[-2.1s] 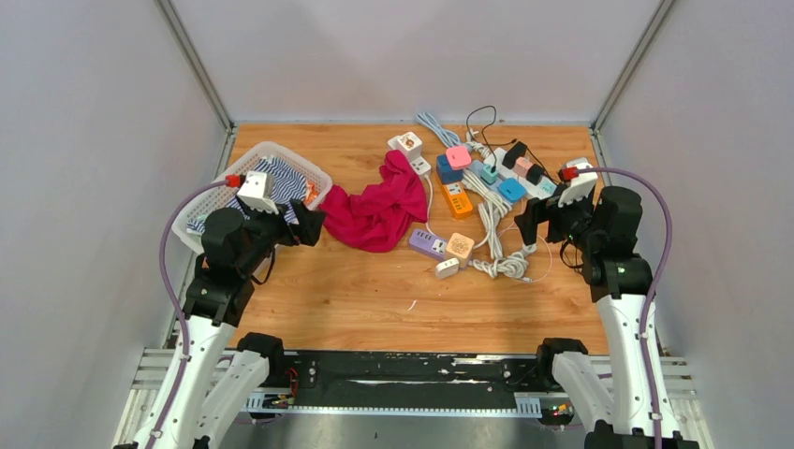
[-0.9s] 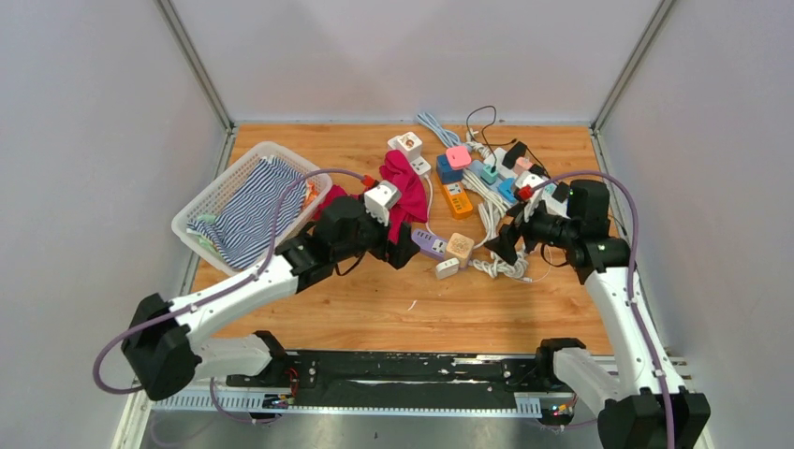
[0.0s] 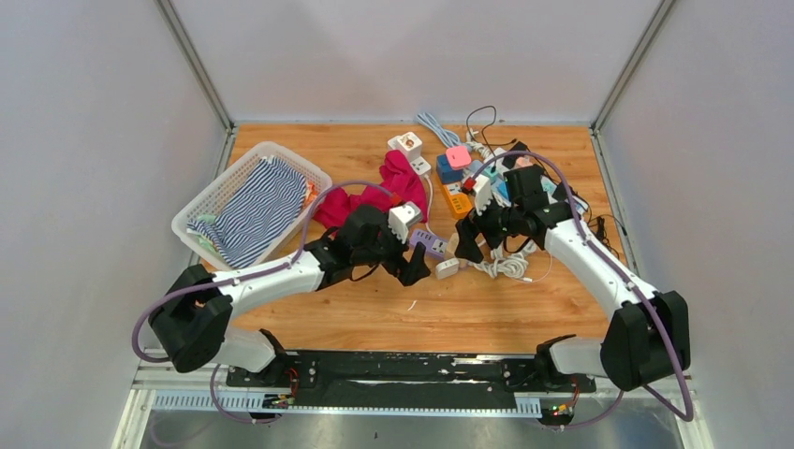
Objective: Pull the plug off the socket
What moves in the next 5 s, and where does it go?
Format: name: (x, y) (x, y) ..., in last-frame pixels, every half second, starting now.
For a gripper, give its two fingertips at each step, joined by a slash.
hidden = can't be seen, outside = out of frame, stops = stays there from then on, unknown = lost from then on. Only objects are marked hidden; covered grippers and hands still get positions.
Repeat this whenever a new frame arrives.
robot's left gripper: (410, 250)/(430, 272) (427, 253)/(448, 281) (427, 257)/(448, 283) (430, 261)/(447, 282) (435, 260)/(449, 277) (438, 262)/(448, 275) (446, 269)/(448, 271) (448, 272)/(450, 274) (443, 269)/(446, 273) stops
robot's right gripper: (455, 254)/(474, 230) (450, 252)/(469, 233) (446, 255)/(464, 236) (443, 256)/(461, 237) stops

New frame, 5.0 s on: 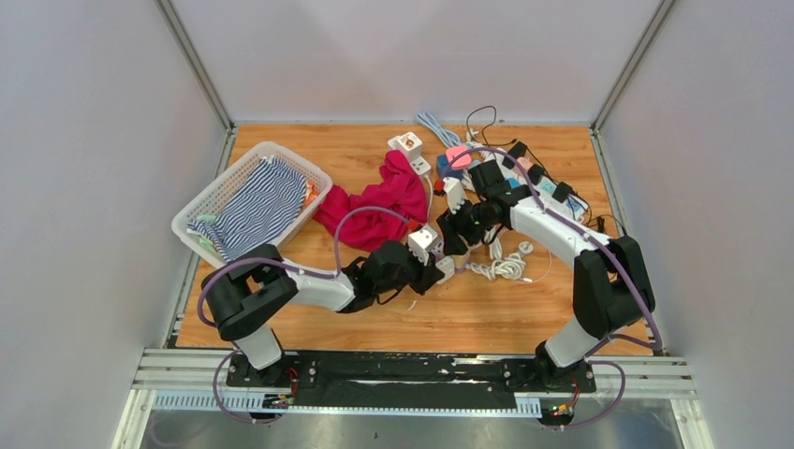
white cube adapter: (443, 268) (442, 270) (442, 272) (438, 279) (432, 291) (429, 300) (441, 298) (443, 297) (463, 278) (476, 271) (474, 282)
robot's left gripper: (441, 271)/(444, 274) (440, 271)/(443, 274) (441, 275)/(444, 278) (432, 279)/(434, 283) (422, 296)/(424, 300) (425, 304)/(426, 307) (441, 303)/(442, 307) (442, 298)/(444, 303) (419, 273)/(435, 307) (383, 260)/(410, 287) (404, 270)/(422, 305)
robot's right gripper: (446, 252)/(457, 238) (445, 252)/(457, 239) (445, 253)/(456, 239) (445, 253)/(456, 239) (449, 259)/(465, 235) (460, 298)/(453, 261) (455, 316)/(441, 286) (445, 303)/(443, 297) (452, 300)/(450, 295) (503, 255)/(504, 250) (487, 267)/(488, 263)

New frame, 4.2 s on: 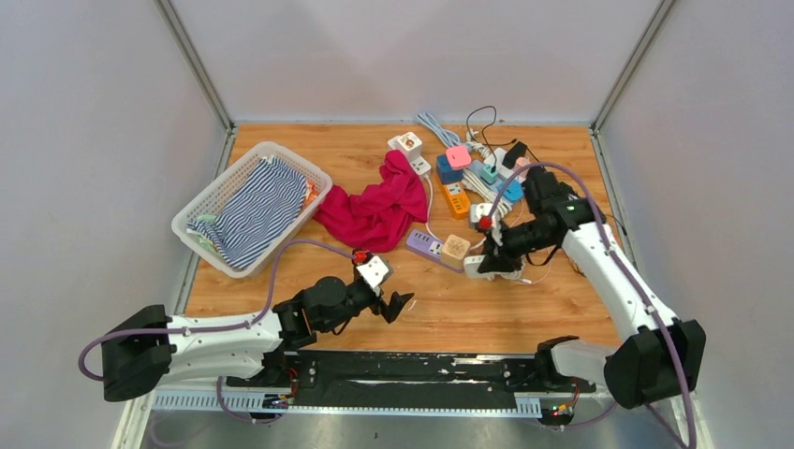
white cube adapter: (476, 265) (475, 276) (474, 287) (472, 296) (470, 296) (433, 287) hidden hidden hidden hidden hidden
robot's left gripper: (389, 262)/(414, 292) (383, 259)/(409, 287) (428, 279)/(439, 318) (465, 289)/(470, 313) (469, 300)/(470, 304) (435, 299)/(436, 303) (355, 247)/(358, 248) (337, 247)/(341, 247) (326, 249)/(330, 248) (316, 253)/(333, 246) (315, 251)/(339, 243)
robot's right gripper: (478, 269)/(478, 264) (503, 253)/(505, 249) (476, 286)/(475, 281) (472, 299)/(470, 293) (472, 300)/(470, 293) (476, 309)/(469, 276) (476, 298)/(472, 266) stops

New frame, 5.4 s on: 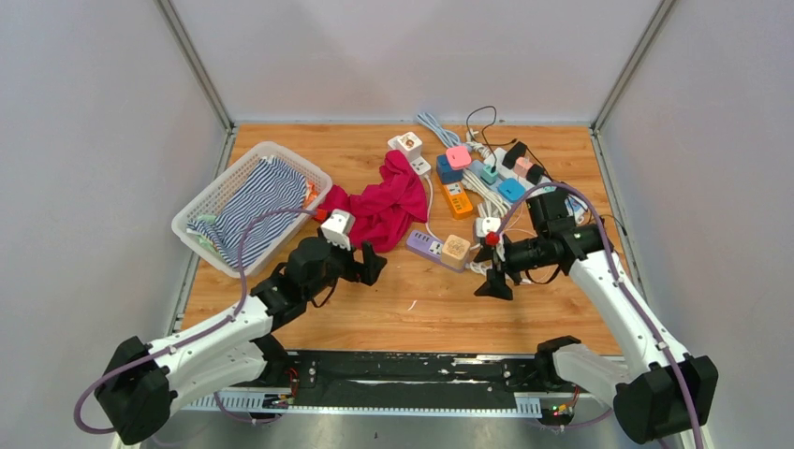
purple power strip: (435, 251) (435, 251) (435, 251) (435, 251) (435, 260) (435, 277) (437, 291) (439, 297) stops
beige cube plug: (455, 249) (455, 249) hidden hidden hidden (459, 280) (460, 285) (462, 288) stops
robot's left gripper: (356, 248)/(385, 258) (383, 247)/(406, 268) (366, 254)/(392, 273) (364, 253)/(391, 270) (369, 264)/(394, 276) (383, 263)/(402, 281) (416, 273)/(426, 305) (430, 279)/(437, 315) (434, 276)/(441, 310) (438, 281)/(443, 310) (440, 288)/(443, 306)
robot's right gripper: (474, 293)/(474, 262) (455, 265)/(461, 237) (450, 264)/(461, 235) (448, 263)/(456, 243) (451, 268)/(457, 248) (456, 282)/(455, 261) (461, 294)/(456, 272) (462, 297)/(456, 276) stops

